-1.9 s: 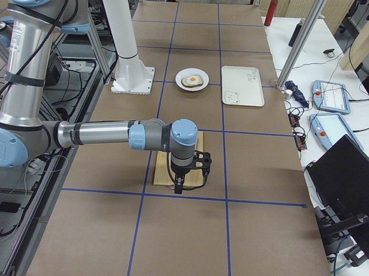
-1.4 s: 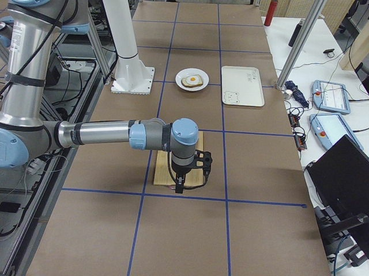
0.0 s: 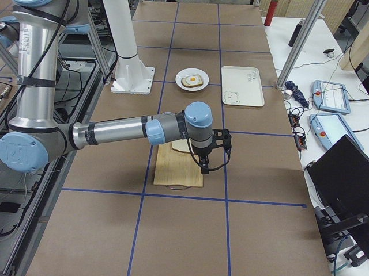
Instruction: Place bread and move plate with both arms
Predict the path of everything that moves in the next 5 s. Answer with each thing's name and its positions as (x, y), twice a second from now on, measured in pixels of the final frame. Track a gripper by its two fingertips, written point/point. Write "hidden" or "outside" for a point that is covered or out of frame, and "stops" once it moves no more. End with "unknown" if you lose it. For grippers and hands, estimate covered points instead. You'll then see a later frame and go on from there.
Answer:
robot's right gripper: (203, 153)/(205, 172) (202, 139)/(200, 156) (195, 136)/(192, 152) (188, 141)/(186, 153) (184, 146)/(182, 156) (184, 147)/(182, 155) (182, 149)/(182, 152) (182, 150)/(181, 151) (182, 147)/(182, 148) (183, 140)/(183, 140) (194, 121)/(194, 121)

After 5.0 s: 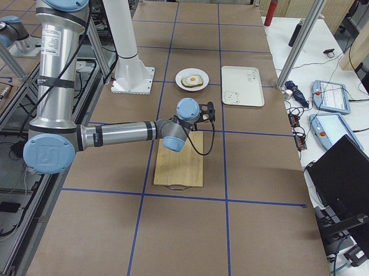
robot's left gripper: outside outside outside outside outside outside outside outside outside outside (208, 12)/(207, 10)
robot's right gripper: (194, 121)/(194, 121) (201, 88)/(201, 88) (192, 66)/(192, 67) (191, 71)/(191, 71) (191, 77)/(191, 77) (190, 78)/(191, 80) (201, 75)/(205, 88) (226, 98)/(228, 112) (226, 143)/(231, 159) (210, 179)/(215, 198) (199, 189)/(205, 210)

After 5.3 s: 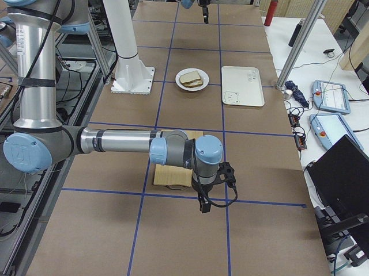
robot's left gripper: (207, 26)/(206, 25) (201, 46)/(201, 45) (191, 61)/(191, 59) (188, 69)/(187, 68) (188, 70)/(188, 69) (187, 71)/(188, 70) (187, 74)/(187, 73) (187, 74)/(187, 74) (187, 74)/(187, 73) (187, 72)/(188, 72) (191, 69)/(191, 69)

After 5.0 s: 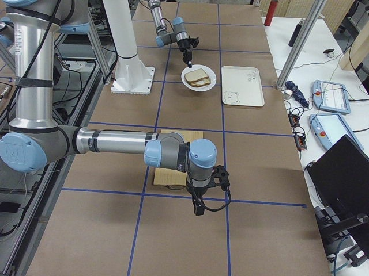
plain bread slice: (196, 75) (214, 73) (232, 73) (243, 75) (245, 78) stops
white plate with egg toast: (199, 78) (216, 75) (234, 74) (245, 76) (246, 79) stops
robot's left gripper: (191, 69)/(191, 69) (205, 66)/(205, 66) (222, 69)/(222, 69) (232, 71)/(233, 71) (233, 74)/(234, 74) (230, 73)/(235, 70) (222, 69)/(228, 65) (212, 56)/(214, 58) (217, 33)/(213, 41) (224, 10)/(218, 17) outside/(214, 5)

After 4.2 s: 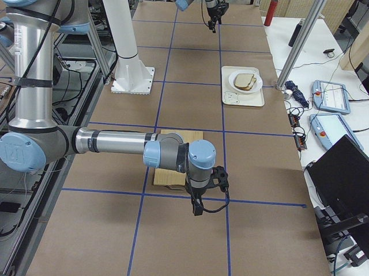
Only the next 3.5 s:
robot's left gripper: (220, 25)/(215, 33) (223, 4)/(218, 11) outside/(212, 2) outside/(204, 1) outside/(200, 0) stops
robot's right gripper: (192, 190)/(196, 212) (191, 190)/(195, 212) (187, 193)/(191, 214) (184, 194)/(187, 215) (184, 193)/(187, 215) (184, 193)/(188, 214) (187, 189)/(191, 210) (188, 188)/(193, 209)

